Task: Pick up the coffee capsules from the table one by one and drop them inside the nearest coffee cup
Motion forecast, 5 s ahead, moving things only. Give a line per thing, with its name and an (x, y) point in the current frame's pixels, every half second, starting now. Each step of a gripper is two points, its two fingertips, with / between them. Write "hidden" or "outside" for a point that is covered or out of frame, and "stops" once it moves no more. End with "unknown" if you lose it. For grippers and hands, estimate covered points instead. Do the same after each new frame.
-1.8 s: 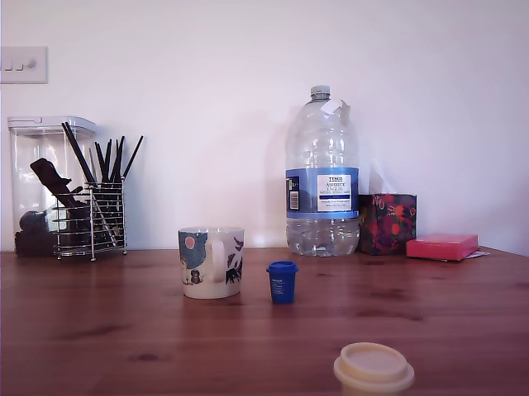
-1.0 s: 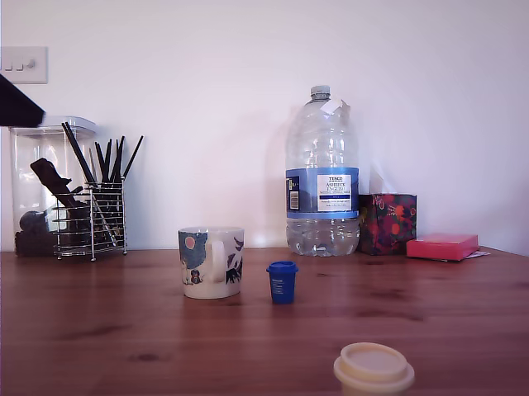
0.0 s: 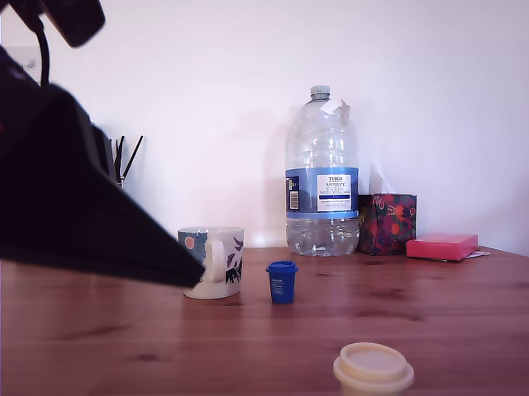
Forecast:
cream coffee capsule: (373, 391) (373, 391) (373, 391) (372, 390) (370, 390) (368, 389) (352, 327) (326, 225) (265, 188) (201, 157) (182, 157)
gripper: (201, 283)/(202, 284) (254, 291)/(282, 310) (311, 322)/(362, 367) (355, 345)/(420, 391) (385, 393)/outside outside (406, 393)/outside (352, 228)/(377, 234) (196, 154)/(211, 157) (179, 147)/(195, 148) (203, 151)/(218, 151)

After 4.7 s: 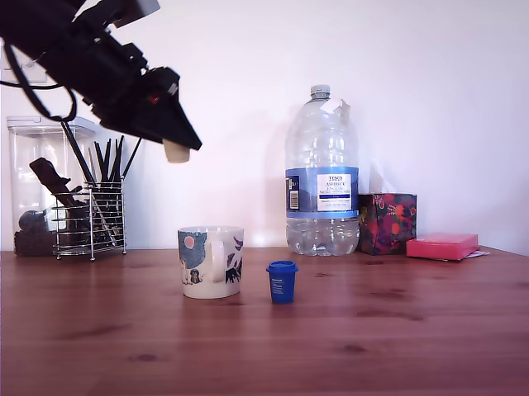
cream coffee capsule: (175, 145) (187, 164) (198, 184) (209, 203) hidden hidden hidden hidden hidden hidden hidden
gripper: (186, 140)/(202, 140) (210, 178)/(224, 178) (213, 207)/(228, 206) (212, 209)/(227, 208) (208, 209)/(232, 208) (220, 196)/(223, 196) (233, 106)/(233, 106) (227, 121)/(227, 121) (244, 141)/(245, 140) (265, 223)/(265, 223) (265, 213)/(313, 194)

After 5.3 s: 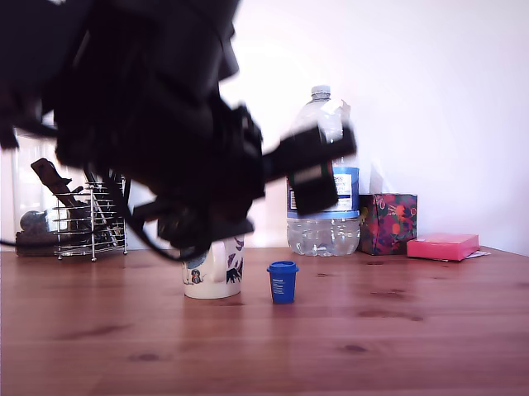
blue coffee capsule: (283, 283) (283, 283) (283, 283) (283, 283) (283, 282) (283, 281) (283, 281) (284, 281) (285, 281) (294, 280) (296, 269)
blue capsule lid: (283, 267) (283, 267) (283, 267) (283, 267) (284, 266) (284, 266) (284, 266) (284, 265) (284, 264) (292, 262) (293, 252)
gripper: (247, 263)/(312, 249) (269, 257)/(332, 243) (263, 270)/(323, 257) (277, 275)/(334, 263) (268, 285)/(324, 273) (266, 285)/(319, 275) (270, 284)/(321, 273) (273, 284)/(308, 277) (279, 284)/(304, 278) (290, 283)/(313, 277) (313, 270)/(337, 264)

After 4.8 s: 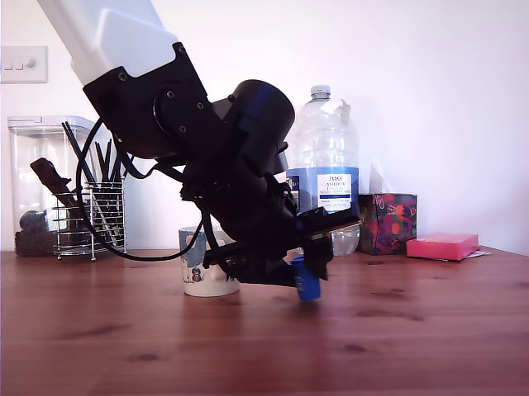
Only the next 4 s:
blue coffee capsule: (306, 279) (272, 246) (239, 213) (213, 192) (205, 203) (200, 227) (198, 234) stops
blue capsule lid: (303, 262) (270, 230) (237, 198) (212, 177) (224, 206) (267, 273) (278, 294) stops
gripper: (309, 282)/(333, 276) (301, 193)/(324, 187) (229, 182)/(249, 179) (207, 195)/(227, 191) (203, 199)/(222, 195) (198, 200)/(226, 195) (203, 169)/(207, 168) (203, 163)/(204, 163) (146, 147)/(146, 147)

